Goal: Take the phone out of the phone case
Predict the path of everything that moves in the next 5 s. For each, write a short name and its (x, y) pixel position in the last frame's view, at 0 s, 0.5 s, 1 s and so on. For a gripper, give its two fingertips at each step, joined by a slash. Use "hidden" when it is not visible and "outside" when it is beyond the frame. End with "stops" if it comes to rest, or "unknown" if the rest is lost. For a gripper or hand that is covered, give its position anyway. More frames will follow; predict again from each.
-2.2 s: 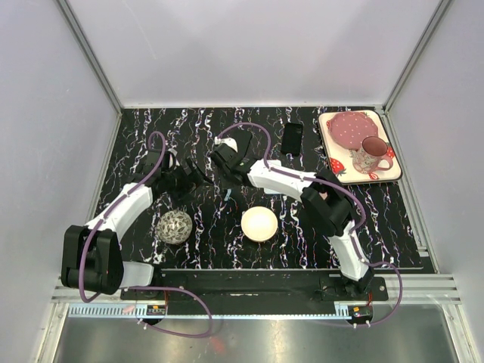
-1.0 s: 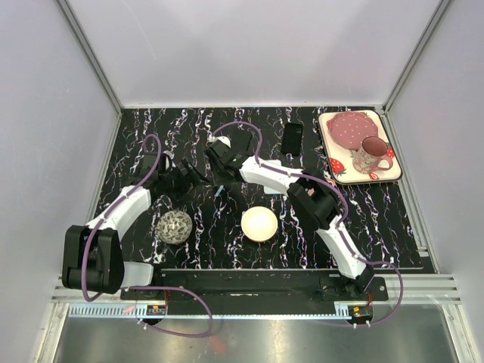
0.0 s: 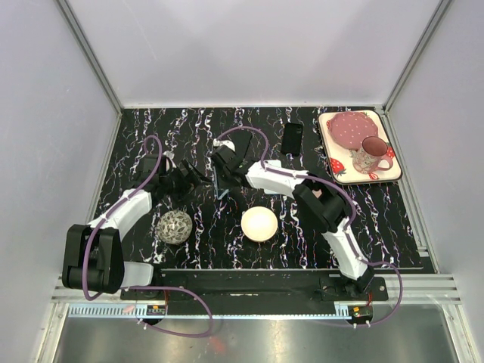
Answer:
light blue phone case: (220, 181) (228, 186) (230, 187) (230, 187) (229, 186) stops
black phone: (221, 181) (228, 186) (230, 187) (230, 187) (229, 186) (228, 185) stops
left gripper: (212, 181)/(185, 160) (212, 181)/(185, 160) (212, 181)/(185, 160) (214, 184)/(188, 162) (220, 189)/(196, 167) (227, 196)/(205, 177) (224, 211)/(215, 189) (225, 209)/(217, 191) (226, 206)/(218, 191) (224, 202)/(216, 191) (226, 197)/(218, 190)
right gripper: (219, 185)/(225, 185) (226, 190)/(232, 189) (228, 191)/(234, 190) (228, 191)/(234, 190) (228, 190)/(234, 188) (228, 188)/(234, 187) (225, 188)/(231, 188) (225, 188)/(231, 187) (226, 187)/(233, 186) (227, 186)/(234, 186) (230, 185)/(237, 184)

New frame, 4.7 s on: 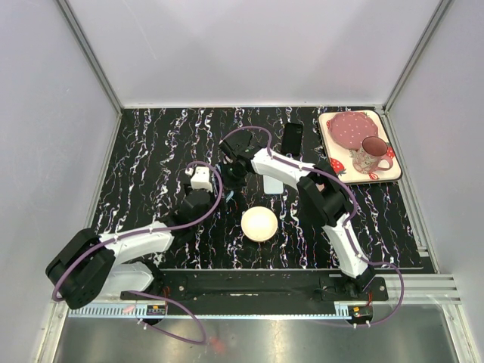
light blue phone case: (226, 182) (230, 182) (233, 185) (236, 188) (233, 181) (224, 184) (221, 189) stops
black phone: (224, 184) (227, 184) (217, 187) (193, 181) (176, 170) (172, 159) (177, 152) (182, 149) (187, 148) stops
left gripper: (223, 200)/(216, 191) (228, 195)/(221, 189) (219, 195)/(212, 190) (197, 187)/(190, 185) (180, 169)/(173, 168) (174, 155)/(167, 155) (179, 147)/(172, 147) (186, 148)/(179, 138) (193, 153)/(186, 126) (194, 184)/(179, 156) (194, 185)/(179, 157)
right gripper: (228, 186)/(234, 185) (232, 184)/(239, 184) (236, 187)/(243, 186) (239, 191)/(246, 189) (235, 188)/(244, 185) (223, 189)/(236, 186) (229, 180)/(245, 179) (247, 174)/(262, 175) (266, 176)/(278, 177) (265, 180)/(278, 181) (266, 181)/(279, 182)

